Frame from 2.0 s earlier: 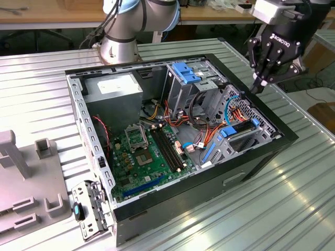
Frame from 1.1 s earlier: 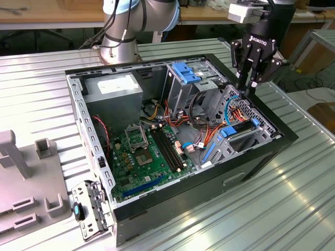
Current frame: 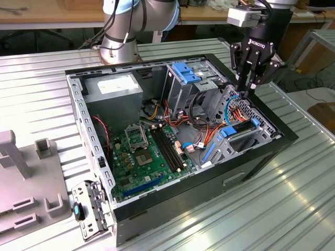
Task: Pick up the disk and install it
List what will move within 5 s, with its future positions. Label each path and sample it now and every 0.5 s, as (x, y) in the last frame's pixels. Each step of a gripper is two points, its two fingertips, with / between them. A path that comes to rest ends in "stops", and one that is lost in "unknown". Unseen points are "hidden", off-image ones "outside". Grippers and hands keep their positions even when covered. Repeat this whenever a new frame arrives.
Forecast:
gripper: (242, 90)/(250, 95) (244, 91)/(247, 93) (245, 92)/(246, 93) (244, 92)/(247, 93) (242, 91)/(248, 95) (243, 92)/(250, 96) (249, 97)/(252, 99) (251, 98)/(254, 99) (250, 101)/(252, 102) (246, 100)/(248, 102) (245, 102)/(247, 103)

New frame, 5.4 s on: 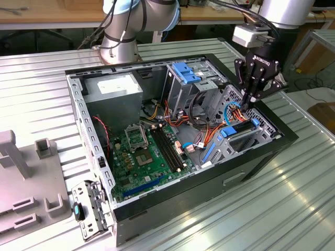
gripper: (248, 106)/(250, 107) (248, 106)/(250, 108) (249, 107)/(251, 109) (249, 108)/(251, 110) (249, 110)/(251, 112) (246, 112)/(248, 114) (247, 114)/(248, 116) (246, 115)/(247, 117) stops

